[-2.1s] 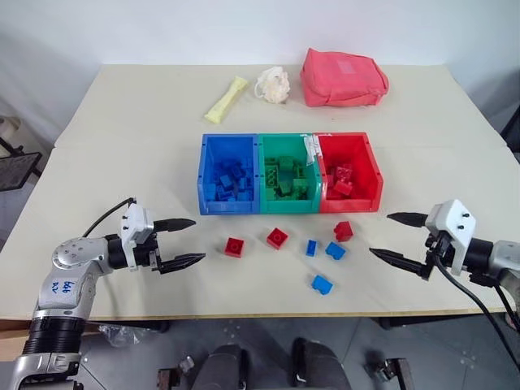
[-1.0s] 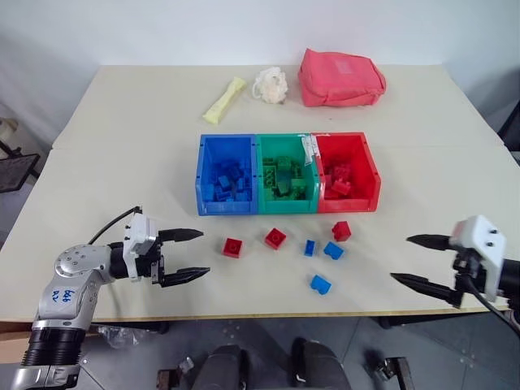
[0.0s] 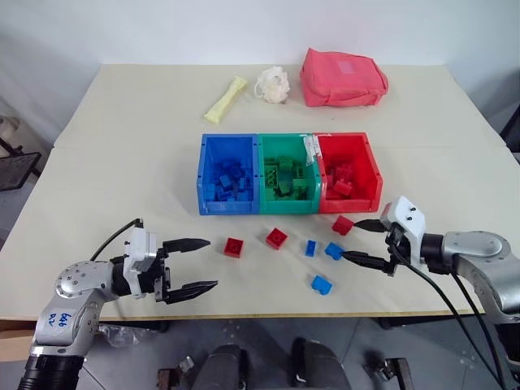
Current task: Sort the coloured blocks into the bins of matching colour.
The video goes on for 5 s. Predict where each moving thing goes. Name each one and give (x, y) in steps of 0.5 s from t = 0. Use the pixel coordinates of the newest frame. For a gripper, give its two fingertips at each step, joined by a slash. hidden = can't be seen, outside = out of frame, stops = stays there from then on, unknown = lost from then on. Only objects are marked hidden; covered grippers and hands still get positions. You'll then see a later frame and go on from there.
red block: (342, 225) (341, 220) (341, 208) (336, 166) (336, 166) (339, 167) (342, 167) (341, 167) (341, 167) hidden hidden
blue block: (322, 284) (321, 284) (321, 284) (319, 284) (320, 284) (321, 284) (322, 284) (322, 284) (313, 273) (279, 234) (242, 195)
left gripper: (211, 243)/(219, 282) (211, 238)/(219, 277) (210, 231)/(219, 269) (219, 221)/(227, 258) (221, 224)/(228, 263) (220, 230)/(225, 270) (223, 242)/(226, 283) (224, 250)/(230, 293) (226, 242)/(233, 284) (213, 221)/(228, 258) (198, 200)/(223, 229)
right gripper: (353, 224)/(340, 254) (343, 213)/(329, 233) (335, 204)/(327, 214) (351, 134)/(331, 154) (354, 176)/(338, 207) (356, 233)/(350, 271) (339, 262)/(336, 303) (322, 270)/(318, 306) (314, 266)/(310, 281) (283, 221)/(275, 242) (246, 173)/(234, 204)

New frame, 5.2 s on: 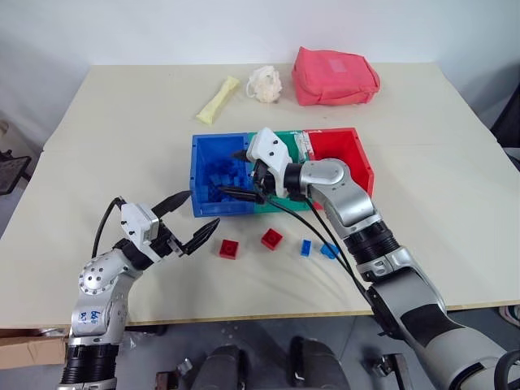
blue block: (330, 250) (330, 250) (330, 249) (331, 248) (330, 243) (298, 213) (247, 185) (227, 173) stops
left gripper: (192, 191)/(220, 218) (216, 214)/(229, 251) (219, 233)/(226, 273) (217, 241)/(224, 281) (216, 241)/(225, 281) (212, 213)/(229, 247) (198, 189)/(225, 215) (193, 184)/(222, 209) (203, 224)/(217, 260) (195, 231)/(208, 267) (190, 237)/(202, 273)
right gripper: (232, 154)/(218, 188) (292, 212)/(288, 250) (346, 240)/(341, 278) (344, 242)/(340, 266) (334, 238)/(329, 252) (304, 210)/(299, 224) (252, 172)/(244, 195) (246, 154)/(232, 190) (318, 210)/(310, 246) (323, 219)/(314, 253) (322, 227)/(313, 259)

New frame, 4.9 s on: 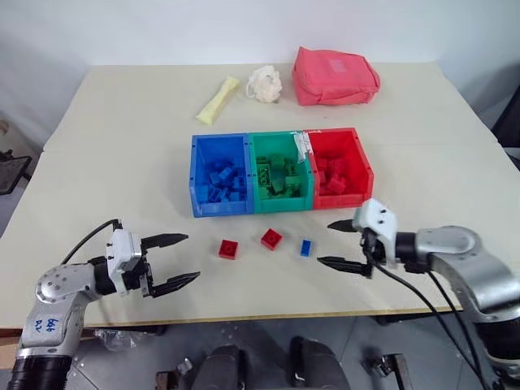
red block: (334, 166) (334, 166) (334, 166) (334, 166) hidden hidden (339, 167) (344, 168) (347, 168) stops
red block: (271, 239) (271, 239) (270, 239) (268, 239) (267, 240) (271, 239) (274, 239) (277, 234) (283, 232) (290, 236) (308, 214)
blue block: (226, 180) (225, 180) (225, 180) (223, 181) (222, 182) (225, 181) (230, 180) (234, 179) (237, 179) stops
blue block: (226, 173) (225, 173) (225, 173) (223, 174) (222, 175) (226, 175) (231, 174) (235, 173) (238, 173) stops
small blue block: (305, 248) (304, 244) (287, 219) (244, 183) (215, 172) (219, 172) (224, 171) (229, 170) (232, 170) stops
left gripper: (189, 236)/(201, 272) (192, 238)/(205, 274) (185, 228)/(203, 261) (172, 216)/(198, 245) (176, 220)/(201, 251) (206, 225)/(225, 260) (243, 227)/(256, 265) (272, 225)/(283, 261) (283, 226)/(292, 256) (289, 230)/(295, 248) (306, 210)/(311, 223)
right gripper: (327, 227)/(317, 259) (310, 229)/(302, 253) (289, 211)/(282, 228) (250, 170)/(240, 196) (240, 163)/(229, 202) (296, 200)/(291, 239) (340, 227)/(337, 267) (355, 227)/(348, 267) (362, 223)/(351, 263) (364, 222)/(351, 260) (380, 210)/(361, 246)

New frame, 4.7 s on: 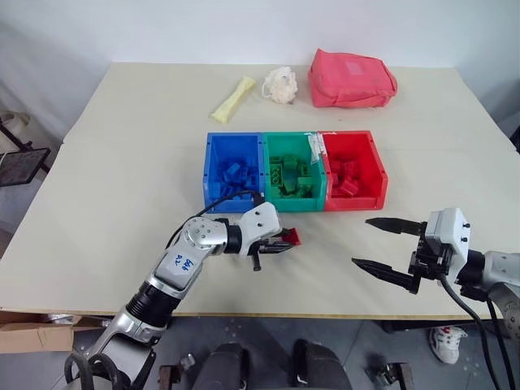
red block: (291, 237) (319, 198) (355, 159) (346, 155) (336, 158) (333, 158) (334, 158) (335, 158) (339, 158) (343, 159) (344, 159)
red block: hidden (239, 244) hidden (235, 245) (234, 245) (232, 246) (233, 246) (236, 249) (281, 227) (327, 205) (373, 226)
left gripper: (290, 232)/(296, 245) (316, 195)/(321, 209) (358, 153)/(366, 166) (330, 147)/(342, 174) (266, 186)/(278, 221) (221, 223)/(231, 254) (231, 229)/(241, 258) (242, 236)/(249, 258) (284, 201)/(296, 227) (326, 165)/(343, 196) (354, 132)/(375, 169)
right gripper: (365, 221)/(351, 259) (390, 202)/(368, 237) (404, 198)/(376, 229) (400, 195)/(374, 227) (382, 204)/(367, 241) (367, 211)/(362, 251) (361, 214)/(358, 254) (360, 216)/(357, 257) (378, 214)/(366, 251) (395, 211)/(376, 245) (408, 203)/(383, 236)

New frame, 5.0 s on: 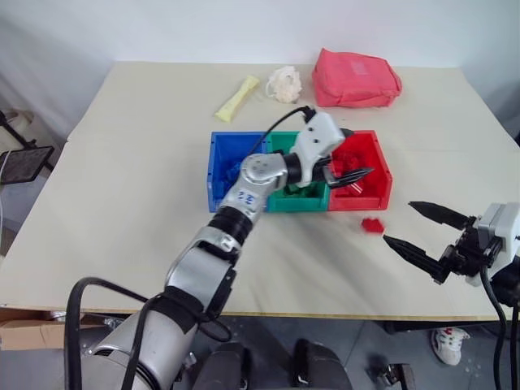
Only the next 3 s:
red block: (373, 226) (363, 241) (360, 243) (358, 241) (359, 237) (353, 211) (343, 171)
left gripper: (354, 132)/(375, 169) (278, 187)/(289, 226) (237, 216)/(243, 256) (221, 228)/(226, 270) (216, 230)/(223, 272) (222, 209)/(233, 249) (231, 177)/(248, 212)
right gripper: (408, 203)/(383, 236) (406, 210)/(388, 243) (396, 220)/(381, 253) (378, 226)/(366, 253) (365, 228)/(355, 246) (364, 199)/(350, 217) (364, 150)/(343, 175)

